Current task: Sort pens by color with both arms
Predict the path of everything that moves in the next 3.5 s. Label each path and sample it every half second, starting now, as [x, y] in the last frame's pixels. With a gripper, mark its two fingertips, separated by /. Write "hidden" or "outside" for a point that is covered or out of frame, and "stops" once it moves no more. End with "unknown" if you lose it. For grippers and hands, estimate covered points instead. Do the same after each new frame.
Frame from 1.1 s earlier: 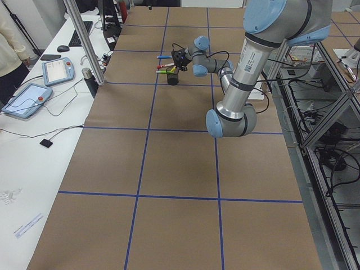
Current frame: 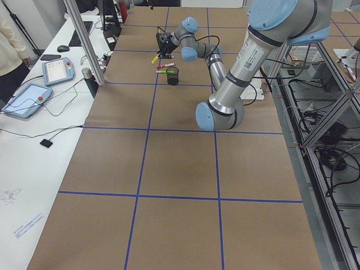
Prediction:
yellow highlighter pen: [157, 57] [156, 65] [156, 74] [156, 77] [157, 79] stops
robot's left gripper: [160, 57]/[159, 55] [151, 60]/[150, 57] [154, 67]/[153, 64] [157, 70]/[154, 59] [156, 65]/[155, 54] [150, 72]/[150, 61] [138, 86]/[140, 75] [128, 106]/[132, 95]
robot's right gripper: [152, 10]/[156, 5] [152, 10]/[157, 5] [152, 10]/[156, 4] [152, 10]/[156, 4] [152, 10]/[156, 4] [152, 9]/[158, 4] [167, 6]/[170, 1] [175, 5]/outside

